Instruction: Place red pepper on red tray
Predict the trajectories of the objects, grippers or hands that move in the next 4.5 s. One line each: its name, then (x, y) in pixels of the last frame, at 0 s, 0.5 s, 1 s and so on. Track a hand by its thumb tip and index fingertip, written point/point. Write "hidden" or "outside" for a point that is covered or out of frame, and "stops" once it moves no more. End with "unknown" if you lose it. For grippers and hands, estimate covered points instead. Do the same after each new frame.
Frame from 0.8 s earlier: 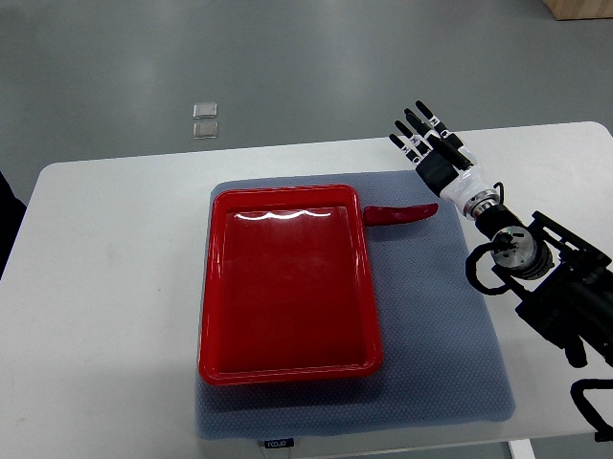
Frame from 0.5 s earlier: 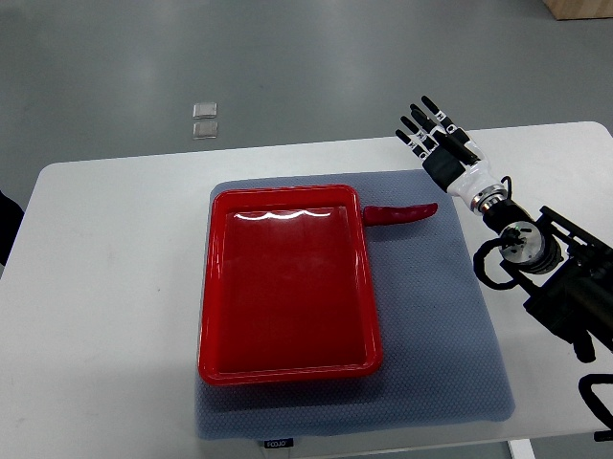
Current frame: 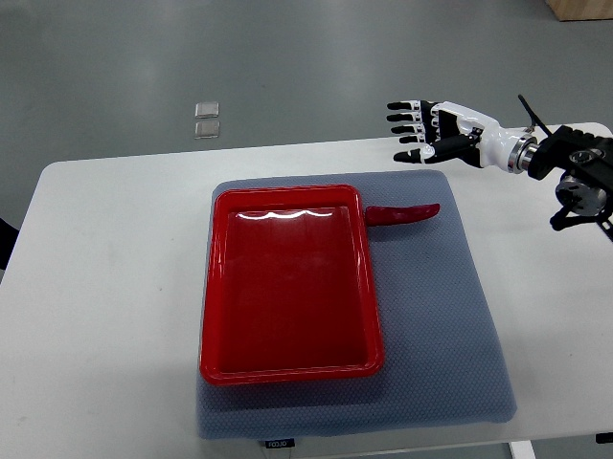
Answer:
red pepper: (399, 215) (399, 215) (399, 215) (399, 215) (392, 182) (384, 149) (293, 213) (272, 261) stops
black and white robot hand: (396, 158)/(389, 106) (415, 221)/(388, 169) (404, 228)/(385, 186) (397, 234)/(381, 199) (389, 199)/(375, 168) (381, 165)/(369, 137) (294, 226)/(276, 202) (276, 272)/(249, 242) (289, 226)/(263, 180) (309, 101)/(315, 46)

